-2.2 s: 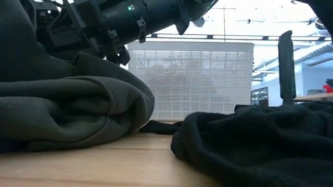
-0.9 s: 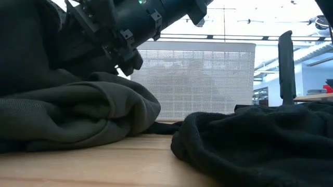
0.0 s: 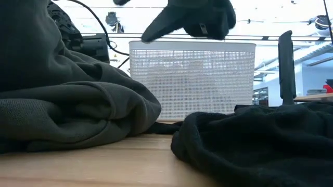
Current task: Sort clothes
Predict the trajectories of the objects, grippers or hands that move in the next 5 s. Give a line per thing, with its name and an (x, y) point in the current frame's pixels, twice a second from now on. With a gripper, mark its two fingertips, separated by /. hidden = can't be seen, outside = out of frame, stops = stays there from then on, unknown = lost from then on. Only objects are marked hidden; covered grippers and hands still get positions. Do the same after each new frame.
olive green sweatshirt: (61, 89) (61, 89) (61, 89) (61, 90) (58, 92) (55, 88) (72, 73) (89, 60) (126, 52) (174, 37) (191, 22)
left gripper: (21, 34)/(21, 34) (21, 34)/(21, 34) (21, 34)/(21, 34) (21, 34)/(21, 34) (16, 35)/(16, 35) (11, 35)/(11, 35) outside outside outside outside outside
right gripper: (143, 40)/(116, 3) (58, 39)/(62, 10) (32, 49)/(38, 30) (14, 70)/(17, 61) (15, 104)/(16, 97) (32, 109)/(32, 101) (69, 60)/(69, 53) outside outside outside outside

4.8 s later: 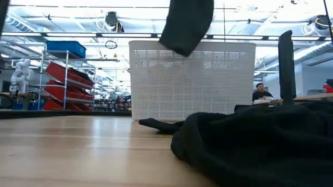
olive green sweatshirt: (187, 23) (198, 20) (195, 25) (193, 42) (201, 55) (202, 56) (204, 57) (199, 63) (198, 73) (195, 77) (191, 77)
left gripper: outside outside outside outside (175, 32)/(181, 31) (159, 30)/(168, 32) (142, 28)/(155, 33) (119, 7)/(135, 11) outside outside outside
right gripper: outside outside outside outside (204, 42)/(199, 39) (210, 44)/(203, 40) (215, 46)/(206, 42) (211, 59)/(201, 55) (210, 72)/(202, 70) (200, 83)/(193, 81) (202, 80)/(195, 78)

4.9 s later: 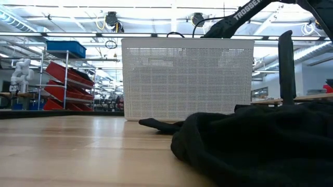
olive green sweatshirt: (191, 77) (190, 77) (190, 76) (190, 75) (192, 77) (196, 78) (203, 77) (207, 77) (206, 77) (201, 77) (191, 80)
white laundry basket: (187, 79) (187, 79) (187, 79) (187, 79) (190, 78) (195, 77) (203, 76) (207, 75) (207, 74) (201, 73) (187, 77)
right gripper: (198, 84)/(191, 82) (212, 69)/(206, 68) (201, 58)/(195, 56) (198, 61)/(193, 60) (211, 78)/(206, 77) (219, 85)/(214, 84) (221, 76)/(216, 75) (217, 73)/(212, 72) (202, 82)/(197, 81) (185, 88)/(180, 87) (169, 70)/(164, 68)

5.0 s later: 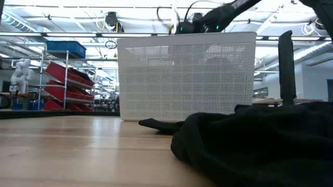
right gripper: (169, 70)/(164, 68) (189, 37)/(183, 30) outside outside outside outside outside outside outside outside outside

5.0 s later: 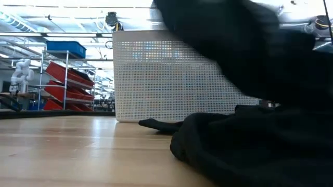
black Puma underwear: (255, 55) (200, 72) (200, 73) (200, 73) (210, 58) (220, 43) (210, 43) (177, 63) (165, 74) (166, 77) (159, 84)
right gripper: outside outside (227, 33)/(234, 4) (206, 60)/(203, 51) outside outside outside outside outside outside outside

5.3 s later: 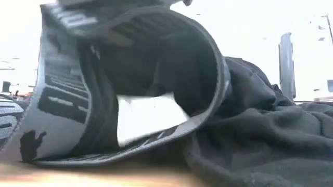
black Puma underwear: (143, 88) (136, 111) (136, 123) (128, 100) (112, 59) (96, 35) (83, 78) (140, 94) (147, 99) (147, 107) (148, 112)
right gripper: (60, 10)/(57, 3) (14, 88)/(9, 78) (1, 130)/(0, 121) outside outside outside outside (97, 47)/(91, 41) (86, 83)/(80, 78) (95, 108)/(89, 104) (117, 132)/(108, 130)

